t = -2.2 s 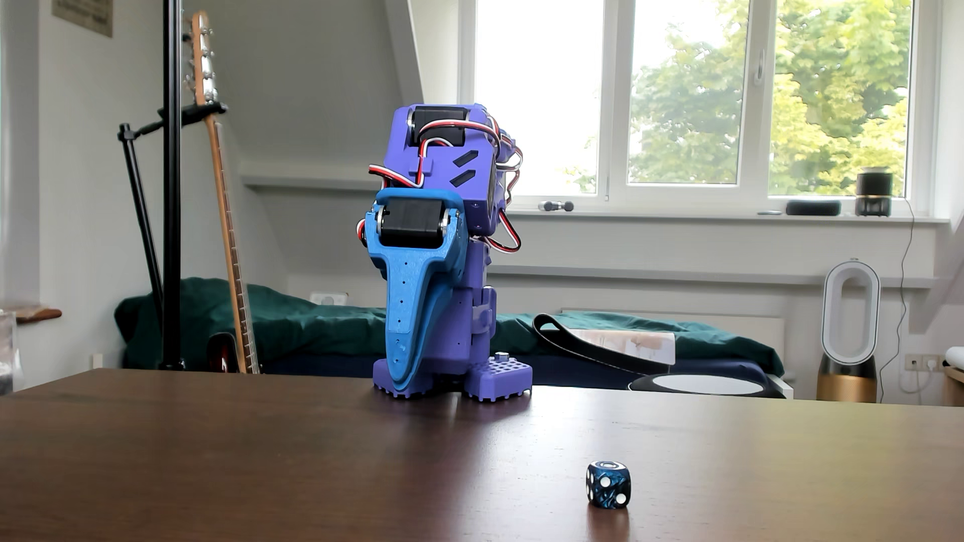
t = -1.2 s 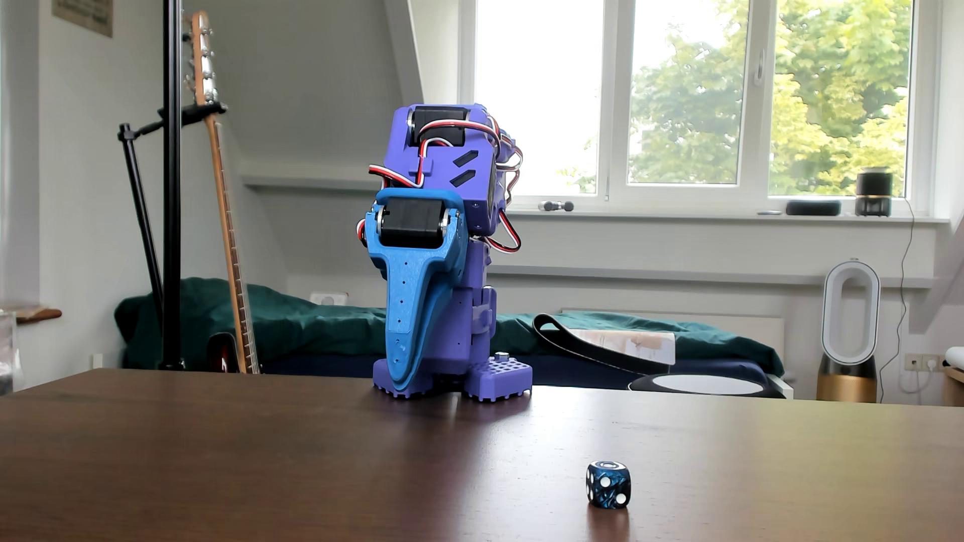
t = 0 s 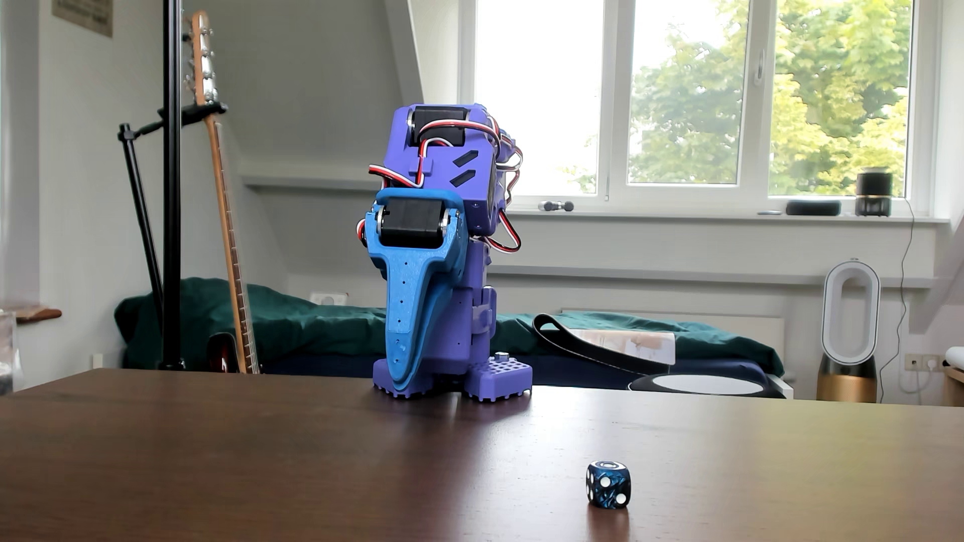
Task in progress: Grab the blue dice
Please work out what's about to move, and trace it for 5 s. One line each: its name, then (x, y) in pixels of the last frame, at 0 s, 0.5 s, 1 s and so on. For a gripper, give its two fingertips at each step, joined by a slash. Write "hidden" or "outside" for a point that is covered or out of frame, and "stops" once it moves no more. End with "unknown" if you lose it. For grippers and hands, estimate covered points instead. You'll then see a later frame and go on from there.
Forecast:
blue dice with white pips: (608, 485) (608, 485) (608, 485) (608, 485) (608, 485) (608, 485) (608, 485) (608, 485) (571, 481) (527, 255) (439, 98)
blue robot gripper: (404, 394)/(399, 385) (408, 310)/(406, 301) (413, 226)/(413, 216) (553, 214)/(562, 207) (606, 319)/(662, 318) (600, 409)/(706, 422) (588, 459)/(705, 484) (560, 468)/(673, 495) (543, 482)/(605, 498) (514, 265)/(539, 251) (433, 115)/(439, 77)

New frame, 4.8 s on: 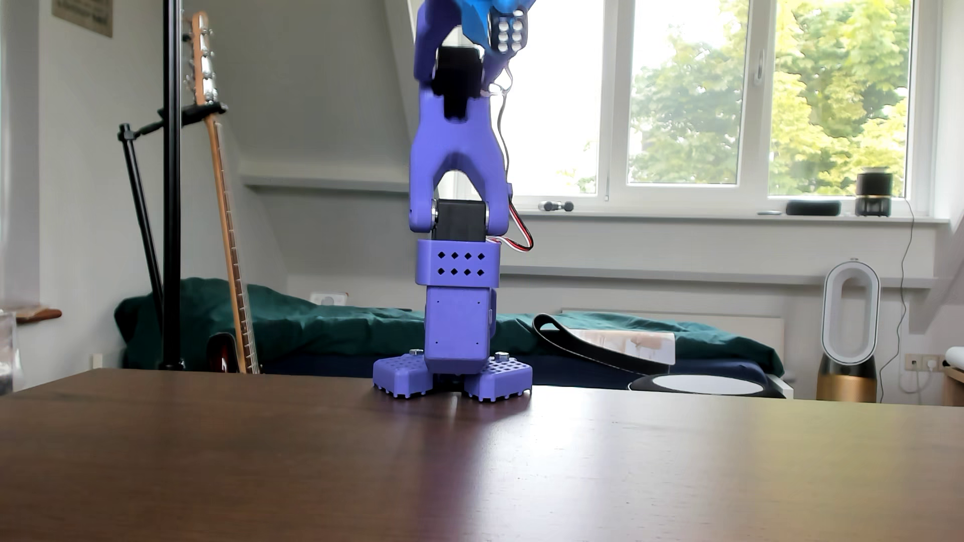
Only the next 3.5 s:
blue dice with white pips: (508, 32) (336, 197) (271, 191) (194, 447) hidden hidden hidden hidden
blue robot gripper: (494, 45)/(514, 11) (342, 220)/(327, 178) (277, 215)/(253, 173) (292, 227)/(261, 146) (292, 227)/(259, 146) (428, 310)/(426, 298) (410, 360)/(407, 351) (410, 360)/(407, 351)

